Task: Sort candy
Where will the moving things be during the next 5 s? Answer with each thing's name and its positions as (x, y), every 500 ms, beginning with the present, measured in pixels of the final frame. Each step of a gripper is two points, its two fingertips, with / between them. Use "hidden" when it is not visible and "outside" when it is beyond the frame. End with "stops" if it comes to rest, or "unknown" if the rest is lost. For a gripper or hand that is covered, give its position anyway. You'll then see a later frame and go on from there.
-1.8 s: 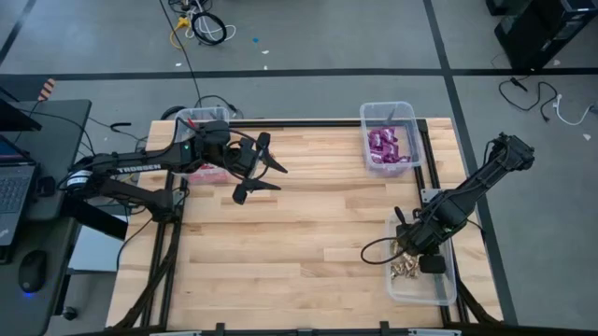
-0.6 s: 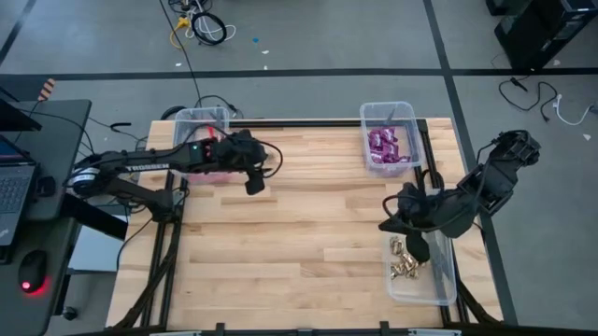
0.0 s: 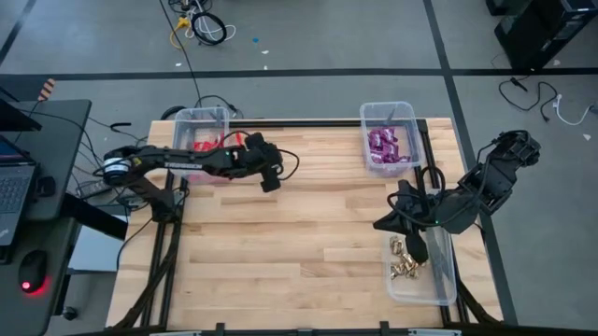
robot's left gripper: (274, 154)/(278, 167) (266, 149)/(272, 160) (262, 144)/(269, 155) (264, 147)/(271, 157) (262, 146)/(270, 157) (264, 150)/(273, 162) (263, 157)/(271, 168) (265, 160)/(270, 167) (268, 163)/(269, 164) (270, 159)/(270, 159) (273, 155)/(276, 159)
robot's right gripper: (375, 228)/(375, 228) (373, 223)/(373, 223) (370, 216)/(370, 216) (369, 216)/(369, 216) (368, 216)/(368, 216) (368, 216)/(368, 216) (366, 219)/(366, 219) (361, 226)/(361, 225) stops

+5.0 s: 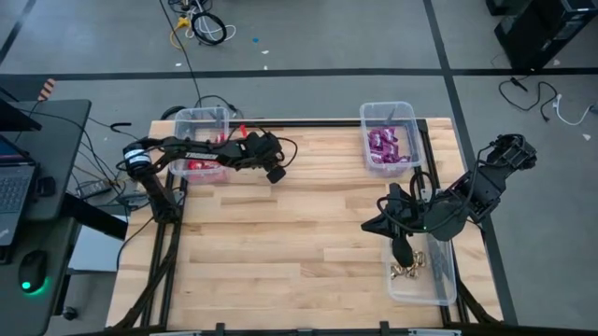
gold wrapped candy: hidden hidden hidden hidden hidden (296, 175) (303, 192) (304, 209) (302, 215) (306, 218) (305, 222)
robot's left gripper: (273, 155)/(276, 159) (271, 151)/(276, 158) (270, 157)/(275, 164) (272, 157)/(277, 162) (275, 161)/(275, 161) (287, 172)/(287, 172) (305, 193)/(305, 193) (298, 211)/(298, 211) (297, 217)/(297, 217) (303, 219)/(303, 219) (301, 225)/(301, 225)
robot's right gripper: (363, 229)/(363, 229) (361, 230)/(361, 230) (361, 230)/(361, 230) (361, 229)/(361, 229) (361, 229)/(361, 229) (359, 229)/(359, 229) (351, 218)/(351, 218) (331, 225)/(331, 223) (312, 222)/(312, 217) (309, 222)/(309, 217) (308, 225)/(308, 223)

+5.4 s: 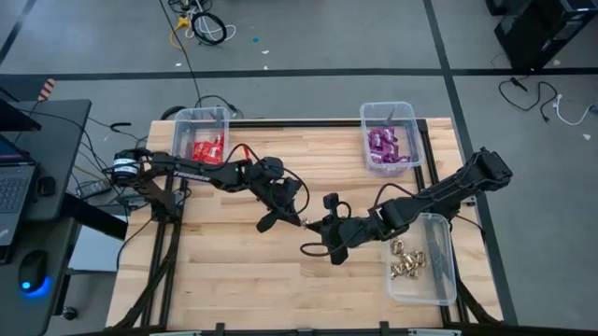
gold wrapped candy: (305, 223) (305, 224) (308, 224) (308, 224) (309, 222) (335, 220) (360, 238) (365, 251) stops
robot's left gripper: (301, 225)/(301, 225) (299, 223)/(299, 223) (303, 226)/(303, 226) (303, 227)/(303, 227) (304, 224)/(302, 227) (301, 217)/(299, 222) (305, 212)/(303, 218) (306, 212)/(303, 218) (315, 214)/(312, 221) (326, 230)/(323, 237) (336, 231)/(336, 238)
robot's right gripper: (309, 227)/(309, 227) (312, 228)/(312, 227) (308, 230)/(307, 223) (308, 229)/(307, 227) (307, 226)/(307, 226) (329, 213)/(329, 213) (390, 226)/(390, 226) (400, 226)/(400, 226) (376, 239)/(376, 239) (368, 228)/(368, 228) (380, 207)/(380, 207)

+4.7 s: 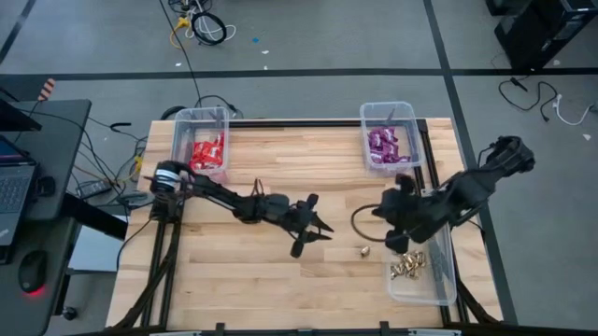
robot's left gripper: (333, 232)/(331, 239) (345, 238)/(344, 245) (354, 246)/(353, 253) (357, 248)/(357, 255) (360, 248)/(361, 256) (359, 244)/(361, 252) (360, 245)/(361, 253) (363, 248)/(364, 257) (362, 248)/(364, 256) (363, 247)/(364, 254) (362, 250)/(363, 251)

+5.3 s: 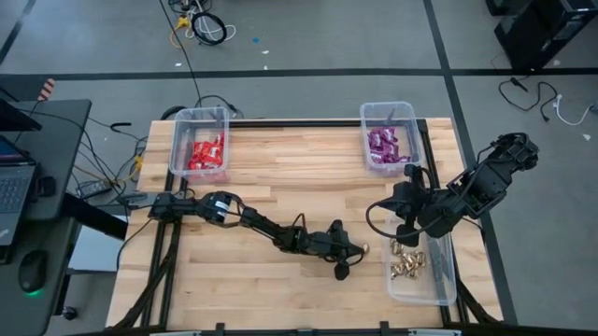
gold wrapped candy: (364, 248) (370, 253) (374, 255) hidden (368, 268) stops
robot's left gripper: (363, 252)/(363, 252) (368, 259)/(368, 259) (372, 254)/(372, 254) (375, 248)/(375, 248) (350, 276)/(350, 276) (362, 272)/(359, 278) (365, 264)/(363, 274) (369, 265)/(367, 275) (370, 265)/(367, 278) (370, 254)/(368, 274) (370, 256)/(368, 276)
robot's right gripper: (379, 206)/(379, 206) (381, 210)/(381, 210) (386, 224)/(386, 224) (390, 230)/(390, 230) (394, 236)/(394, 236) (393, 234)/(393, 234) (392, 233)/(392, 233) stops

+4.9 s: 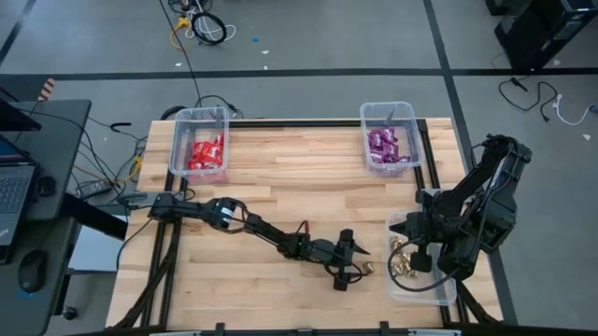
gold wrapped candy: (368, 268) (368, 268) (368, 268) (368, 267) (367, 267) (369, 265) (372, 264) (374, 262) (376, 220) (377, 205) (378, 211)
robot's left gripper: (370, 255)/(368, 275) (371, 255)/(369, 275) (369, 259)/(367, 275) (368, 262)/(367, 272) (368, 263)/(367, 271) (366, 266)/(365, 272) (366, 268)/(364, 274) (373, 259)/(371, 265) (378, 210)/(378, 216) (373, 199)/(373, 204) (375, 208)/(375, 213)
robot's right gripper: (391, 229)/(391, 229) (391, 229)/(391, 229) (391, 229)/(391, 229) (390, 228)/(390, 228) (390, 228)/(390, 228) (390, 228)/(390, 228) (390, 228)/(390, 228) (393, 232)/(393, 232) (391, 237)/(391, 237) (385, 222)/(385, 219) (379, 219)/(383, 212)

